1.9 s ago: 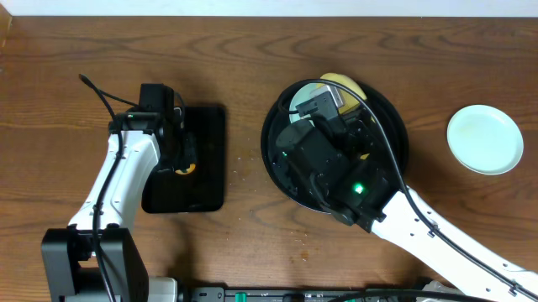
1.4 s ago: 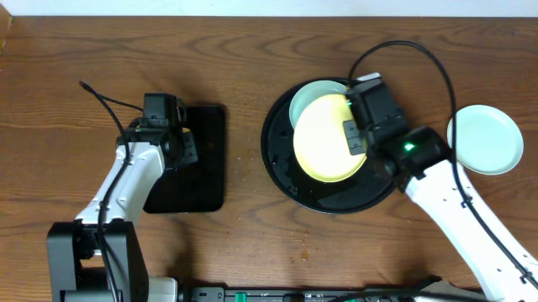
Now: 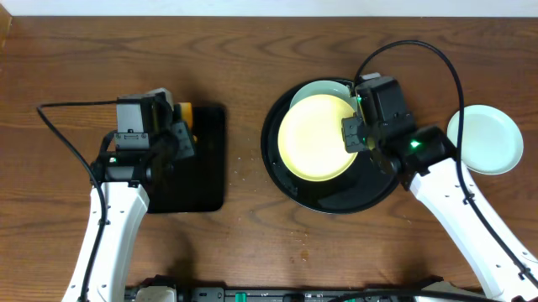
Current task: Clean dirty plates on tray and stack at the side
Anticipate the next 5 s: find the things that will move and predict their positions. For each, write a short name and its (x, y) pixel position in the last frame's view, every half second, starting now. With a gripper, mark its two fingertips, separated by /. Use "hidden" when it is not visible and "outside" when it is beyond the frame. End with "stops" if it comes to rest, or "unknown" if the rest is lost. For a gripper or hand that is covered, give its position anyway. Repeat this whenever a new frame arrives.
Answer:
yellow plate: (318, 138) (306, 138) (305, 141) (311, 147) (324, 162) (324, 163) (322, 163) (319, 163) (318, 164) stops
orange and green sponge: (183, 120) (247, 124) (291, 136) (317, 145) (297, 131) (302, 135) (315, 140) (325, 145) (336, 162) (327, 160) (312, 137)
robot's left gripper: (181, 133)/(182, 133) (231, 132)/(232, 132) (313, 143)/(314, 143) (310, 155)/(311, 155) (289, 138)/(291, 139) (293, 143)/(295, 144) (307, 150)/(309, 150) (316, 152)/(318, 152) (335, 175)/(337, 176) (319, 170)/(321, 171) (295, 143)/(296, 143)
robot's right gripper: (357, 120)/(357, 120) (347, 129)/(347, 129) (342, 126)/(342, 126) (342, 128)/(342, 128) (342, 135)/(348, 134) (350, 149)/(367, 148) (348, 158)/(357, 157) (352, 157)/(352, 157) stops

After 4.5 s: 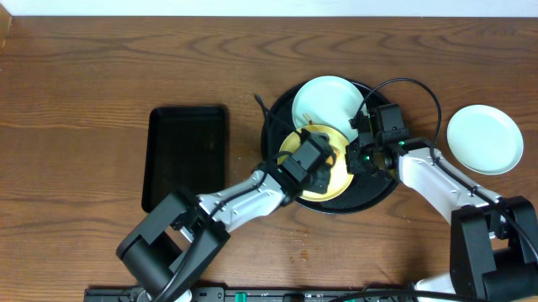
yellow plate: (316, 163) (315, 160) (316, 161) (319, 167) (320, 165) (339, 141) (350, 129) (344, 136) (353, 135) (428, 138) (488, 140)
orange and green sponge: (325, 158) (311, 135) (305, 129) (305, 132) (221, 141) (184, 157) (172, 161) (171, 152) stops
robot's left gripper: (317, 169)/(319, 169) (295, 141)/(296, 141) (298, 124)/(299, 124) (294, 144)/(296, 144) (218, 152)/(220, 152) (165, 173)/(167, 172) (169, 164)/(171, 163) stops
robot's right gripper: (351, 158)/(351, 158) (350, 158)/(350, 158) (350, 158)/(350, 158) (348, 159)/(354, 158) (352, 158)/(352, 158) (399, 113)/(399, 113) (374, 119)/(374, 119) (352, 126)/(352, 126) (397, 116)/(397, 116) (526, 145)/(526, 145) (515, 136)/(526, 151)

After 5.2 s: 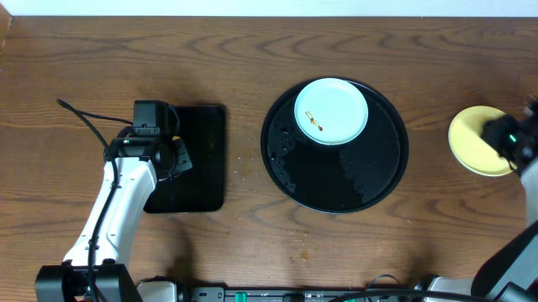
pale green plate: (331, 111) (331, 111) (331, 111) (332, 119) (335, 130) (334, 130) (334, 130) (334, 130) (329, 137) stops
orange and green sponge: (171, 156) (172, 159) (172, 159) (172, 159) (172, 159) (173, 156) (174, 148) (175, 139) (179, 146) stops
robot's left gripper: (170, 164)/(171, 163) (170, 166)/(171, 165) (170, 167)/(172, 166) (170, 167)/(172, 166) (170, 168)/(172, 167) (170, 166)/(172, 165) (170, 165)/(172, 165) (171, 148)/(173, 148) (159, 141)/(186, 138) (160, 134)/(186, 131) (162, 136)/(186, 134)
robot's right gripper: (480, 116)/(492, 126) (371, 85)/(391, 83) (355, 95)/(367, 92) (365, 123)/(366, 123) (365, 138)/(372, 138) (349, 125)/(381, 124) (367, 127)/(367, 127) (370, 126)/(370, 126) (364, 133)/(364, 133) stops

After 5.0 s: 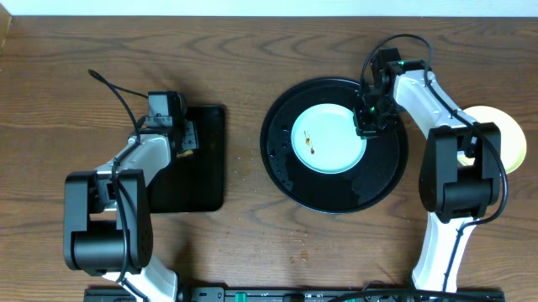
orange and green sponge: (182, 144) (181, 147) (175, 141) (169, 126) (172, 132) (177, 130) (212, 117) (270, 110) (291, 115) (300, 117) (309, 118)
robot's left gripper: (162, 136)/(186, 134) (165, 142)/(182, 140) (167, 133)/(169, 133) (164, 130)/(166, 129) (166, 137)/(168, 137) (172, 142)/(174, 141) (206, 109)/(208, 108) (280, 104)/(282, 105) (289, 107)/(291, 108) (303, 110)/(305, 111) (306, 114)/(307, 115)
robot's right gripper: (363, 136)/(363, 136) (362, 134)/(363, 134) (361, 133)/(361, 133) (356, 130)/(356, 130) (352, 130)/(352, 130) (360, 130)/(360, 130) stops

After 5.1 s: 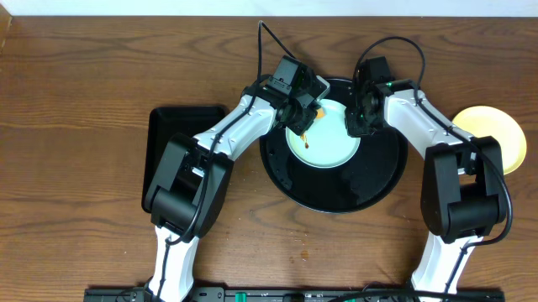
orange and green sponge: (311, 118) (310, 118) (309, 119) (309, 122) (308, 125) (309, 132) (310, 140) (314, 146) (299, 109) (208, 128) (178, 145)
robot's left gripper: (306, 114)/(307, 116) (304, 113)/(305, 115) (303, 115)/(304, 116) (300, 116)/(302, 118) (300, 123)/(301, 124) (304, 131)/(305, 132) (308, 141)/(309, 142) (317, 148)/(318, 149) (302, 99)/(304, 100) (196, 125)/(198, 125) (164, 139)/(180, 136)

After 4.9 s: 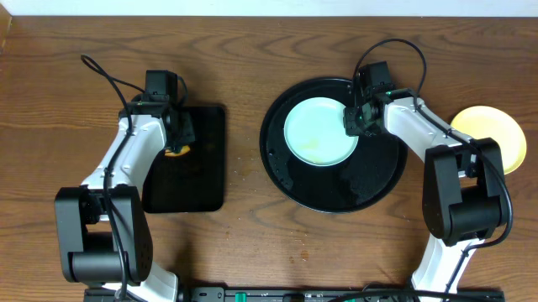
pale green plate: (321, 132) (321, 132) (330, 118) (347, 99) (352, 104) (354, 110) (366, 115) (450, 117) (481, 136) (488, 140) (488, 141)
orange and green sponge: (177, 143) (182, 154) stops
robot's left gripper: (168, 138)/(177, 136) (156, 141)/(187, 135) stops
robot's right gripper: (349, 125)/(361, 125) (352, 126)/(355, 125) (357, 118)/(357, 118) (410, 80)/(410, 80) (384, 87)/(384, 87) (362, 93)/(362, 93) (391, 99)/(391, 99) (519, 131)/(519, 131) outside (469, 120)/(490, 133) (365, 117)/(399, 114)

